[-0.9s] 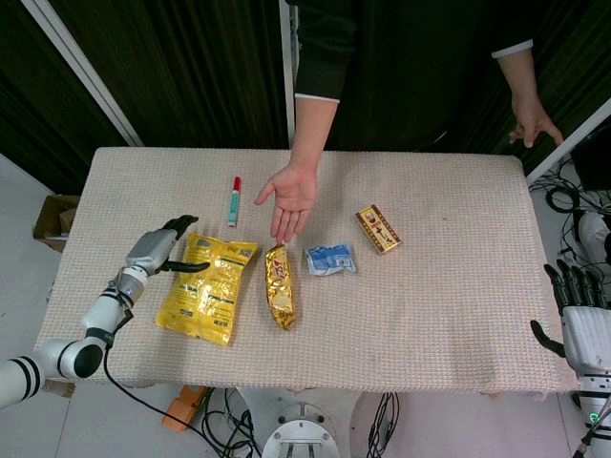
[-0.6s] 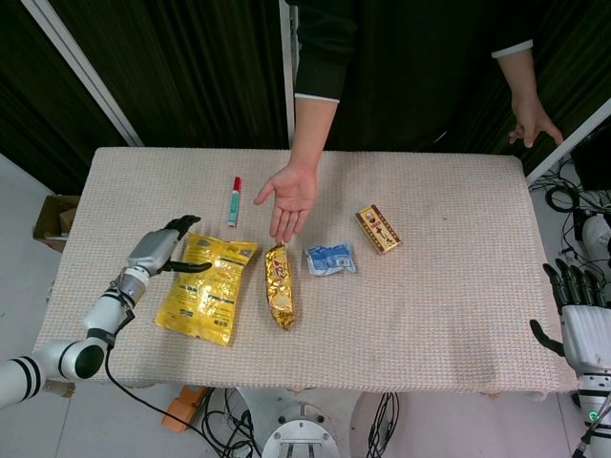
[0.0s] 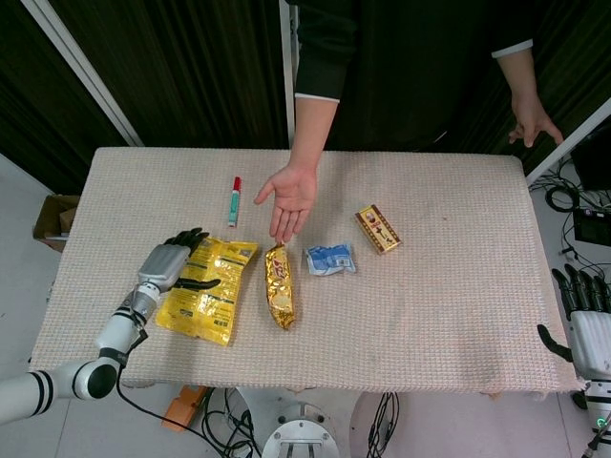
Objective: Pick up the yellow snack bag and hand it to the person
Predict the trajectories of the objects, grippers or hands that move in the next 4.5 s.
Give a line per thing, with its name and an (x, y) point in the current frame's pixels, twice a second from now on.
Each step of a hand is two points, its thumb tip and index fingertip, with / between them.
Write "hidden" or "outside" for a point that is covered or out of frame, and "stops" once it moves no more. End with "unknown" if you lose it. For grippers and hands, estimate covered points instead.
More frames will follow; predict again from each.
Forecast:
yellow snack bag: (206, 287) (207, 289) (213, 289) (205, 283) (203, 234) (264, 179) (284, 189) (288, 187) (293, 188) (294, 189)
left robot hand: (221, 281)/(209, 234) (232, 291)/(218, 244) (230, 293)/(226, 250) (214, 281)/(218, 248) (201, 235)/(198, 202) (258, 181)/(251, 145) (284, 188)/(278, 151) (290, 187)/(284, 128) (267, 198)/(260, 132) (191, 233)/(185, 165)
right robot hand: (538, 324)/(553, 269) (537, 323)/(552, 268) (539, 323)/(554, 267) (540, 322)/(554, 266) (542, 321)/(557, 266) (546, 321)/(561, 265) (552, 323)/(568, 267) (555, 323)/(572, 268) (554, 322)/(570, 266) (549, 318)/(562, 262)

